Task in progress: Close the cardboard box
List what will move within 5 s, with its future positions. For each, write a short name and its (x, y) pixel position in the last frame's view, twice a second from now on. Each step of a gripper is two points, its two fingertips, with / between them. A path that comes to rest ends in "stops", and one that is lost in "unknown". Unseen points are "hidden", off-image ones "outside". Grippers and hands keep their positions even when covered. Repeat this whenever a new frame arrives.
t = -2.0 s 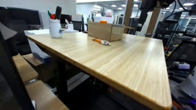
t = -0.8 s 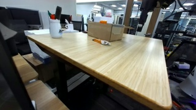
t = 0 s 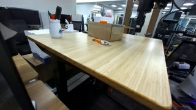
brown cardboard box: (106, 31) (106, 31) (103, 31) (101, 30) stops
gripper: (139, 33)/(137, 33) (138, 30)/(135, 29) (134, 28)/(130, 26) (123, 28)/(118, 26) (123, 24)/(118, 22) (125, 22)/(119, 19) (127, 18)/(121, 15) (129, 18)/(123, 14) (123, 23)/(117, 18) (119, 25)/(113, 21) (119, 26)/(114, 22)

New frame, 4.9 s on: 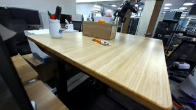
brown cardboard box: (100, 30) (100, 30) (100, 30) (100, 29) (99, 28) (99, 25) (99, 24) (98, 25) (97, 27) (96, 28) (95, 28)
small orange object: (102, 22) (102, 22) (101, 22) (100, 22) (98, 22) (98, 22) stops
gripper: (119, 25)/(114, 21) (115, 27)/(112, 25) (114, 29)/(113, 29) (112, 26)/(112, 26) (112, 19)/(112, 19) (114, 13)/(114, 13) (112, 10)/(112, 10) (111, 14)/(111, 14) (114, 21)/(114, 21) (116, 24)/(116, 24) (114, 23)/(114, 23)

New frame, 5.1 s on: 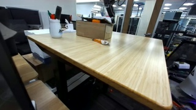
gripper: (114, 23)/(113, 23) (111, 19)/(111, 19) (110, 14)/(110, 14) (106, 11)/(106, 11) (99, 11)/(99, 11) (94, 14)/(94, 14) (93, 18)/(93, 18) (94, 21)/(94, 21) (93, 22)/(93, 22) (92, 23)/(92, 23) (91, 22)/(91, 22)

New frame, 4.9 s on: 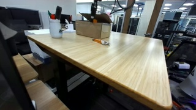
brown cardboard box: (94, 26) (94, 26) (95, 25) (96, 24) (97, 23) (96, 24) (96, 26) (96, 26) (96, 27) (96, 28) (96, 29)
small orange object: (94, 21) (94, 21) (96, 21) (99, 22) hidden hidden hidden hidden hidden hidden hidden
gripper: (91, 22)/(91, 22) (91, 21)/(91, 22) (94, 20)/(94, 20) (97, 20)/(97, 20) (103, 18)/(103, 18) (103, 19)/(103, 19) (104, 9)/(104, 9) (106, 7)/(106, 7) (101, 16)/(101, 16) (99, 21)/(99, 21) (100, 24)/(100, 24)

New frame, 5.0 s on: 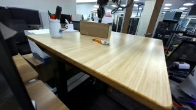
brown cardboard box: (96, 29) (101, 30) (107, 31) (107, 30) (107, 29) (107, 29) (107, 29) (107, 31) stops
gripper: (100, 24)/(100, 24) (110, 24)/(110, 24) (112, 23)/(112, 23) (105, 23)/(105, 23) (100, 18)/(99, 18) (108, 7)/(108, 7) (116, 17)/(116, 17) (121, 24)/(120, 24) (123, 24)/(123, 24) stops

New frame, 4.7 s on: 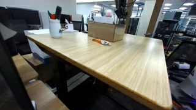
gripper: (124, 25)/(123, 25) (123, 25)/(123, 25) (122, 24)/(120, 24) (118, 21)/(114, 19) (111, 24)/(108, 22) (112, 24)/(111, 24) (117, 24)/(116, 24) (120, 25)/(119, 25) (123, 22)/(122, 22) (125, 13)/(125, 13) (128, 10)/(129, 9)

